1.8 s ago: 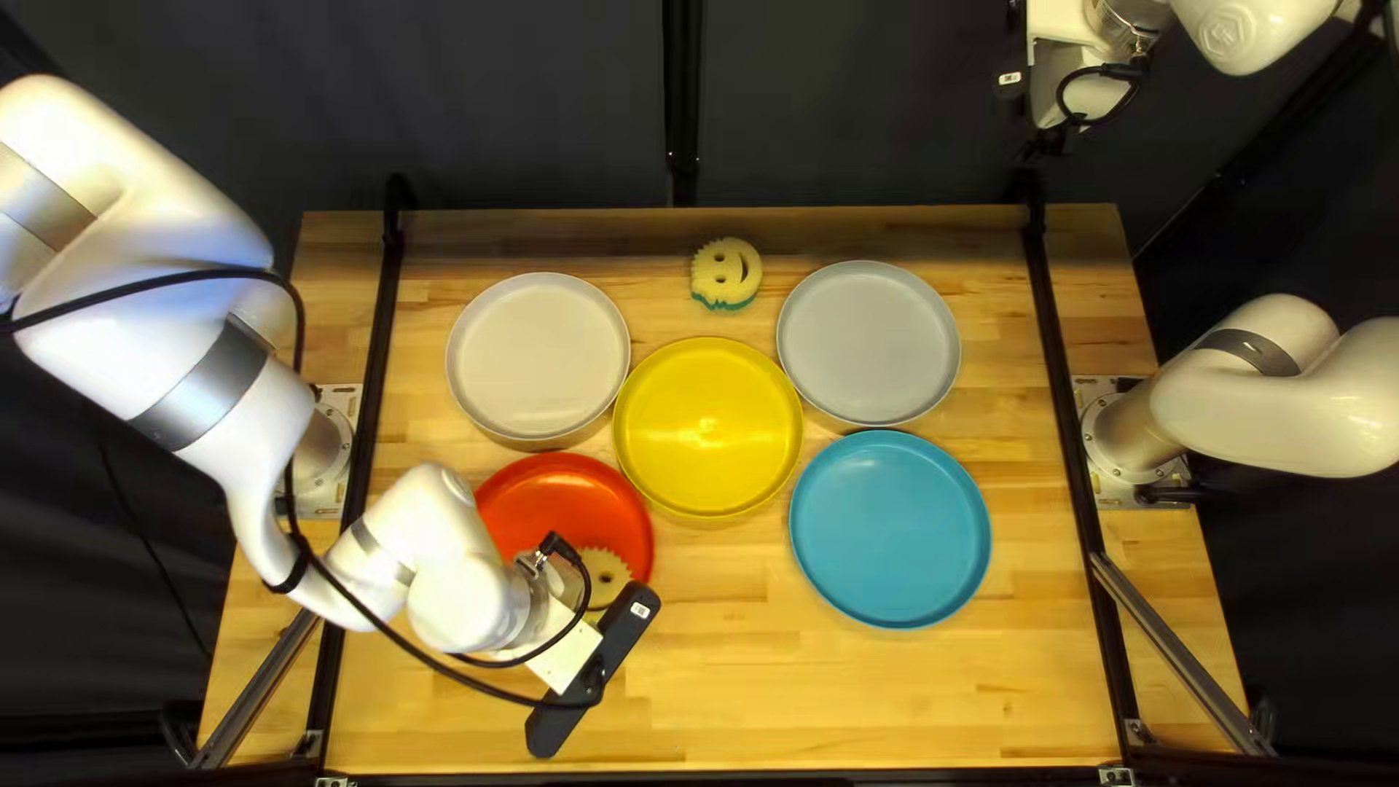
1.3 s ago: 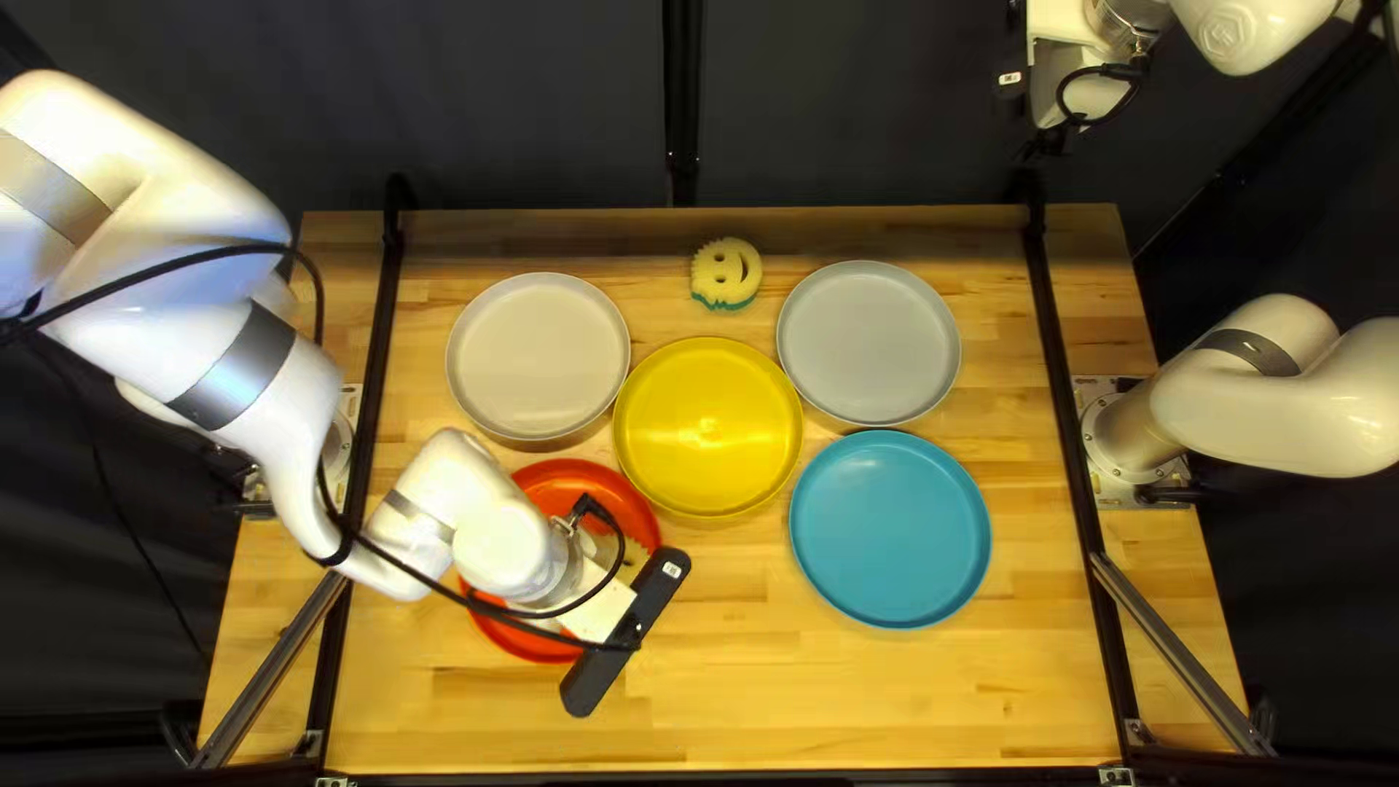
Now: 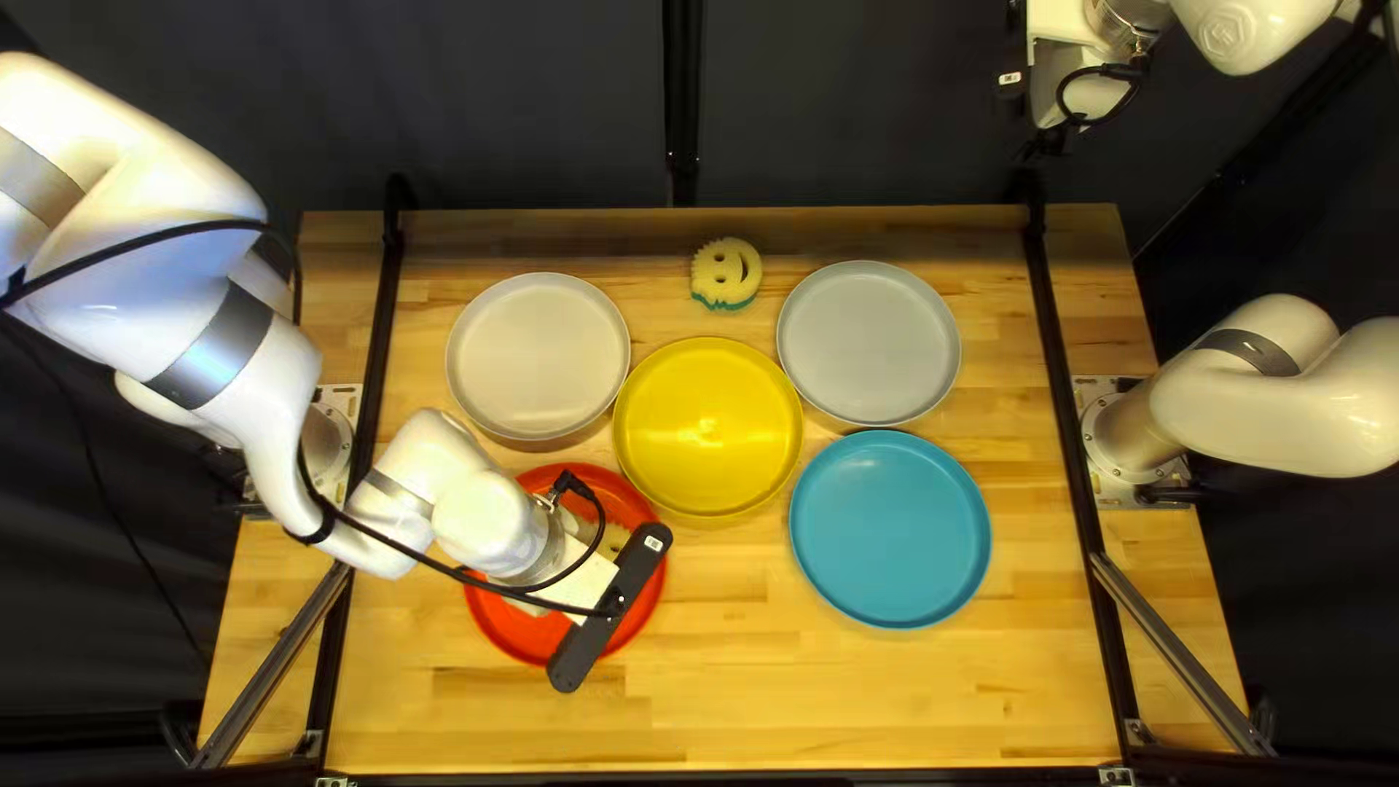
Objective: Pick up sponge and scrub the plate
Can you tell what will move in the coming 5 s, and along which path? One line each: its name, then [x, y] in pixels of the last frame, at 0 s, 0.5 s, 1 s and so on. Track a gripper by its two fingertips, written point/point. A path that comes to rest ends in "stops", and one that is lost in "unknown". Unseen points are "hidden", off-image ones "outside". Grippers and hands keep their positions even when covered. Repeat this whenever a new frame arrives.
yellow smiley sponge: [599, 549] [599, 549] [596, 555] [593, 563] [584, 539] [567, 554] [548, 560] [531, 545] [541, 563] [557, 575] [558, 539]
robot's left gripper: [571, 575]/[571, 575] [573, 575]/[573, 575] [557, 588]/[557, 588] [557, 606]/[557, 606] [556, 561]/[556, 561] [531, 585]/[531, 585] [513, 603]/[513, 603] [493, 571]/[493, 571] [516, 620]/[516, 620] [516, 608]/[516, 608] [523, 560]/[523, 560]

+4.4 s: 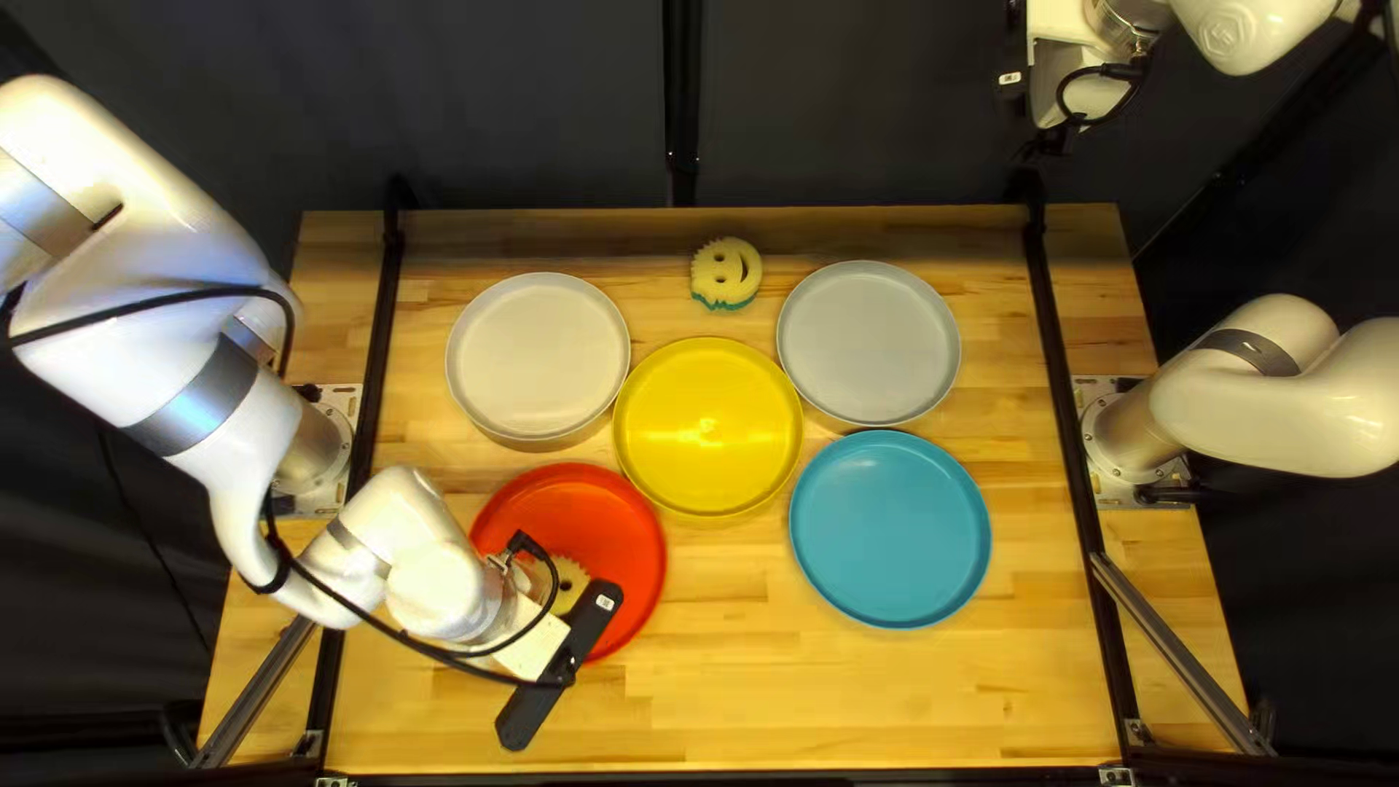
yellow smiley sponge: [557, 586] [555, 533] [571, 579] [579, 579] [578, 535] [593, 553] [610, 556] [598, 529] [570, 534] [543, 538] [547, 550]
robot's left gripper: [521, 621]/[521, 621] [522, 563]/[522, 563] [536, 611]/[536, 611] [542, 611]/[542, 611] [534, 545]/[534, 545] [562, 595]/[562, 595] [575, 579]/[575, 579] [561, 555]/[561, 555] [545, 618]/[545, 618] [511, 583]/[511, 583] [490, 570]/[490, 570]

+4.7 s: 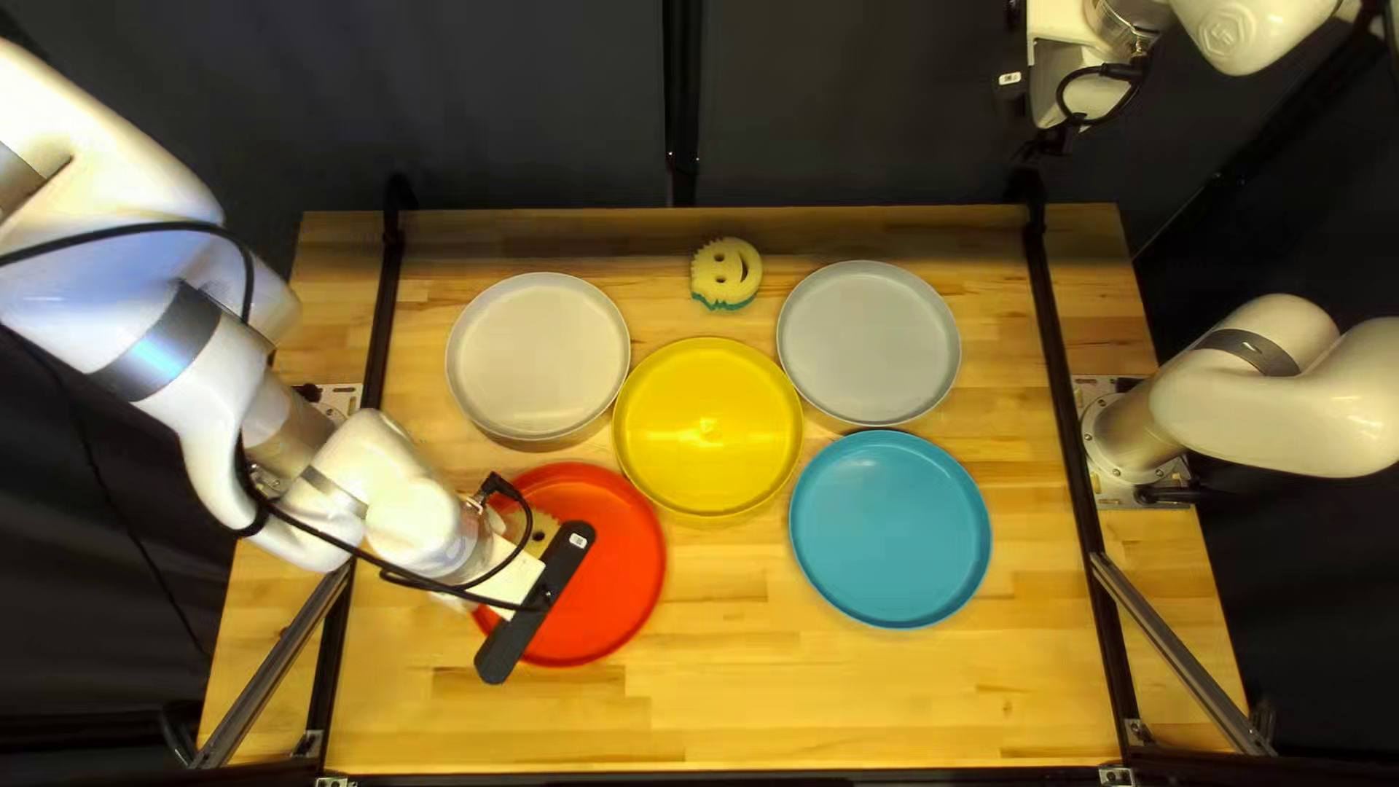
yellow smiley sponge: [533, 540] [555, 555] [577, 570] [564, 543] [555, 530] [561, 525] [570, 515] [577, 506] [604, 531] [586, 500] [573, 460]
robot's left gripper: [496, 571]/[496, 571] [507, 587]/[507, 587] [550, 622]/[550, 622] [527, 568]/[527, 568] [514, 553]/[514, 553] [566, 609]/[566, 609] [559, 582]/[559, 582] [541, 535]/[541, 535] [570, 563]/[570, 563] [555, 529]/[555, 529] [541, 473]/[541, 473]

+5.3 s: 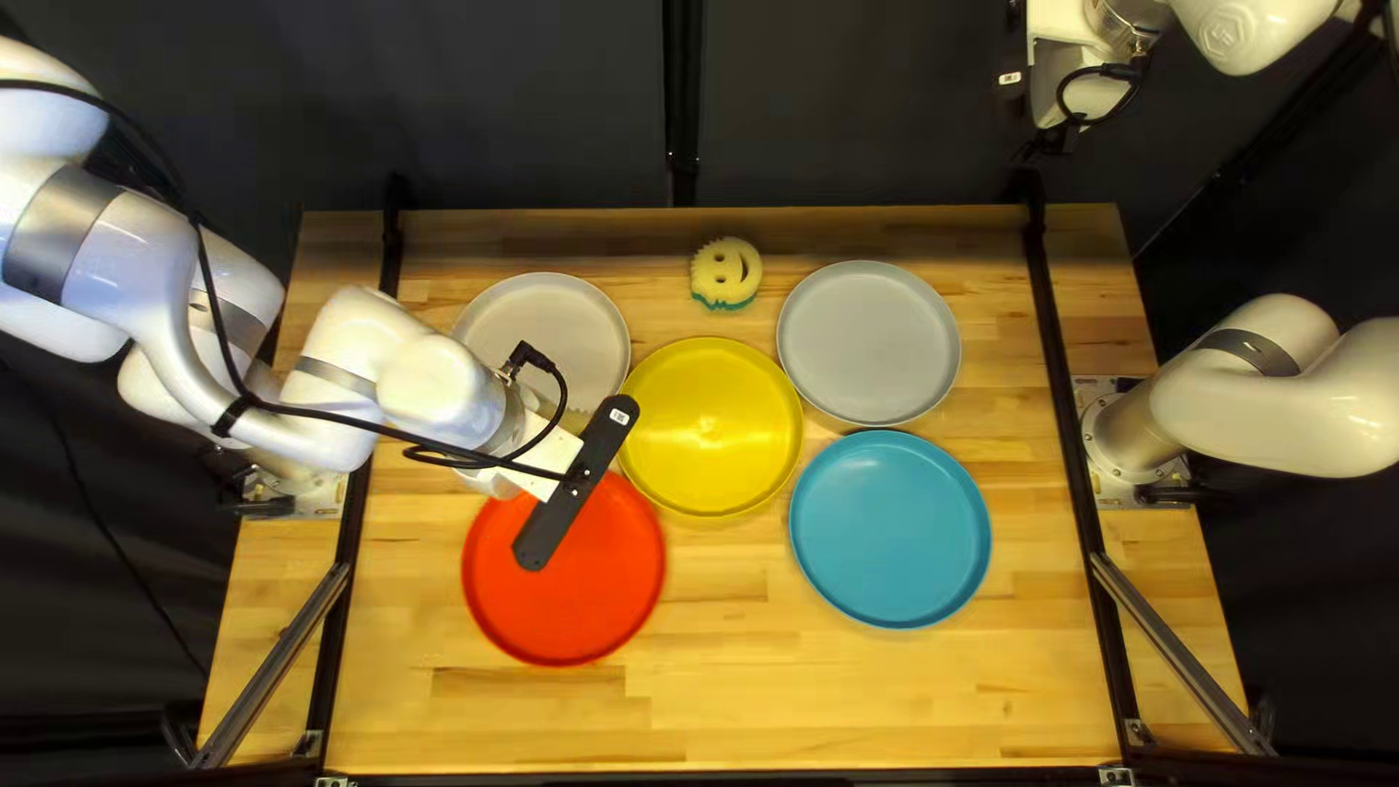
yellow smiley sponge: [564, 435] [555, 439] [552, 417] [550, 395] [555, 380] [560, 356] [564, 336] [576, 348] [565, 331] [581, 352] [562, 339]
robot's left gripper: [536, 461]/[536, 461] [526, 460]/[526, 460] [506, 405]/[506, 405] [506, 403]/[506, 403] [520, 400]/[520, 400] [527, 361]/[527, 361] [534, 343]/[534, 343] [548, 364]/[548, 364] [525, 329]/[525, 329] [551, 361]/[551, 361] [539, 353]/[539, 353]

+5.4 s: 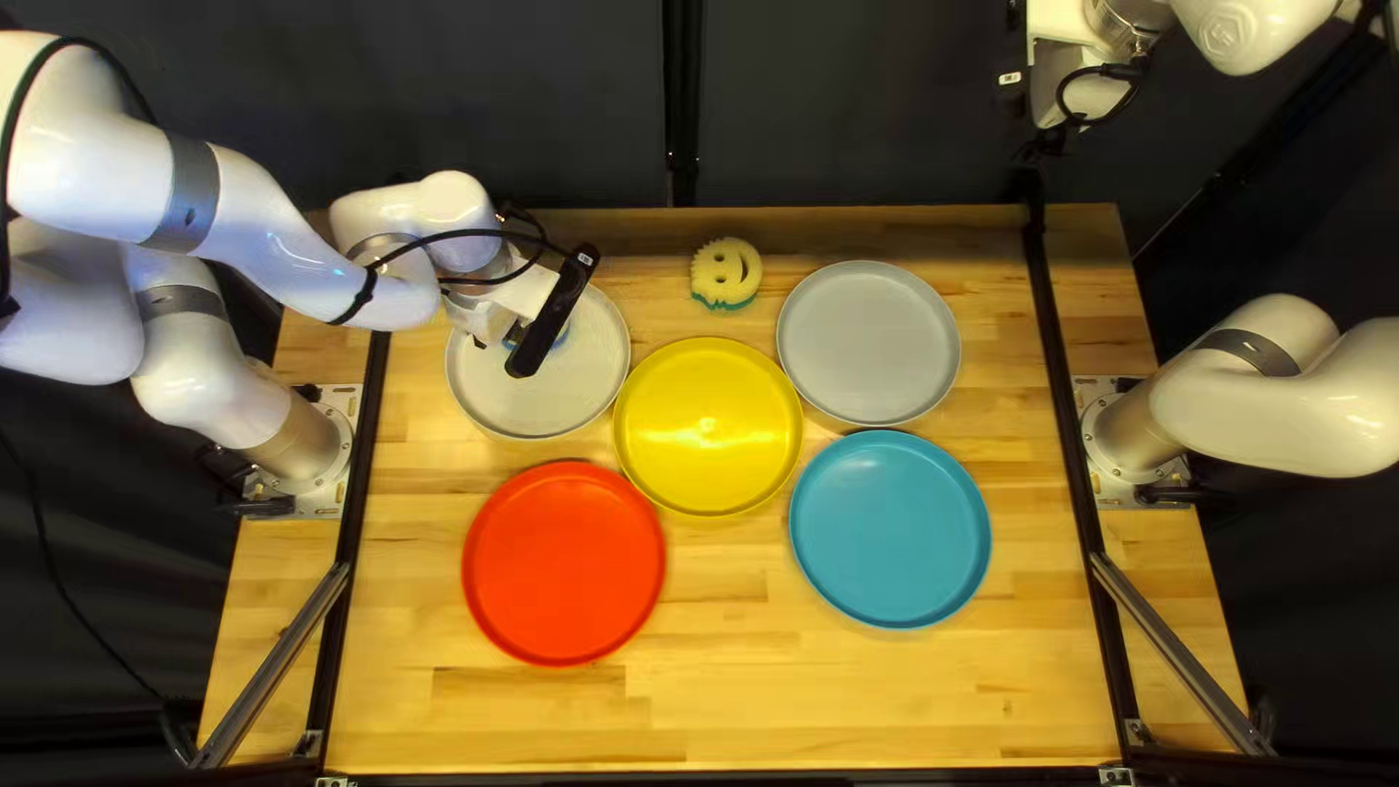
yellow smiley sponge: [540, 321] [569, 355] [552, 360] [522, 331] [524, 356] [525, 376] [517, 367] [523, 369] [535, 367] [530, 346] [543, 379]
robot's left gripper: [508, 333]/[508, 333] [536, 369]/[536, 369] [519, 374]/[519, 374] [484, 345]/[484, 345] [511, 384]/[511, 384] [492, 391]/[492, 391] [471, 365]/[471, 365] [501, 407]/[501, 407] [505, 385]/[505, 385] [494, 356]/[494, 356] [512, 398]/[512, 398]

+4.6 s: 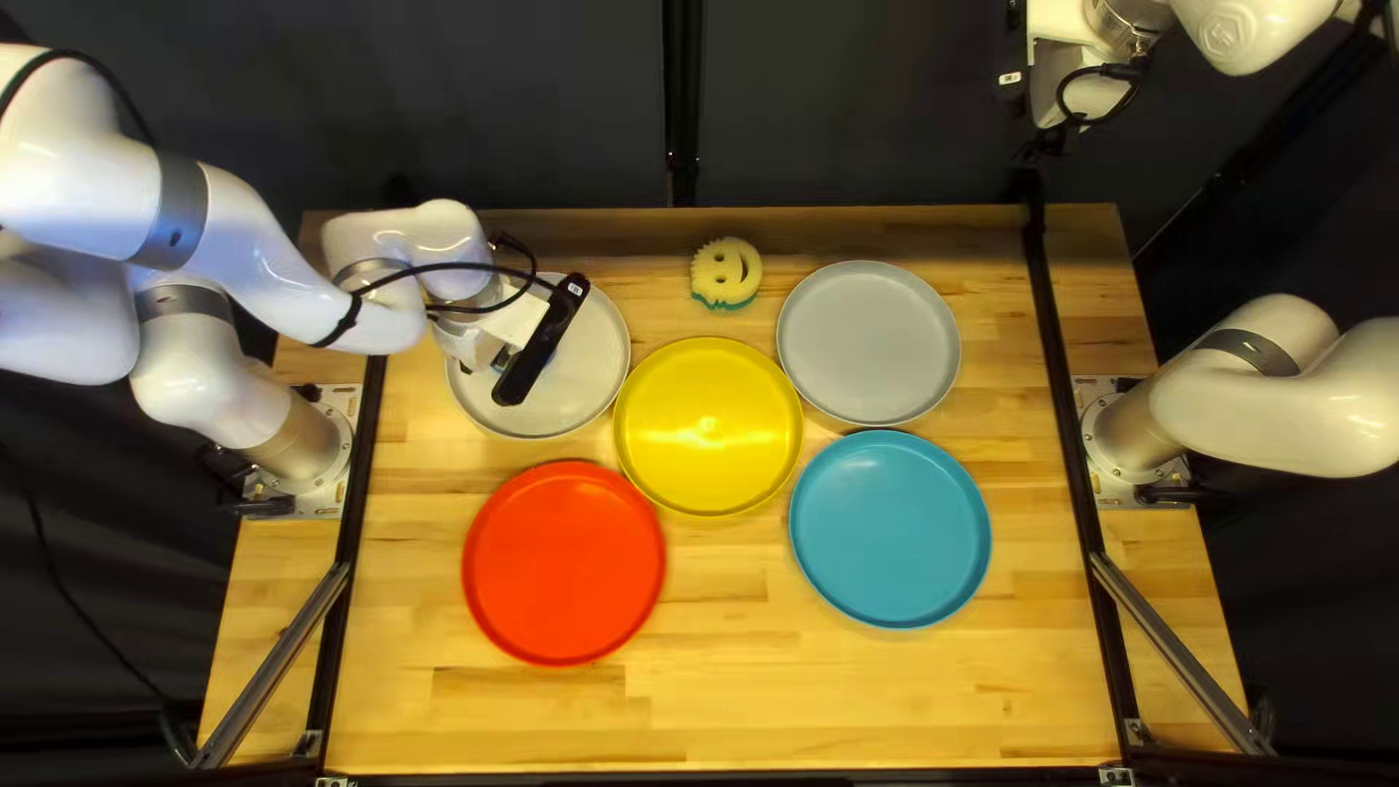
yellow smiley sponge: [529, 343] [544, 381] [546, 351] [545, 337] [541, 344] [542, 338] [563, 367] [568, 331] [571, 348] [567, 356] [555, 339]
robot's left gripper: [495, 358]/[495, 358] [512, 398]/[512, 398] [501, 346]/[501, 346] [525, 370]/[525, 370] [514, 373]/[514, 373] [509, 344]/[509, 344] [539, 396]/[539, 396] [532, 344]/[532, 344] [560, 374]/[560, 374] [529, 360]/[529, 360] [514, 342]/[514, 342]

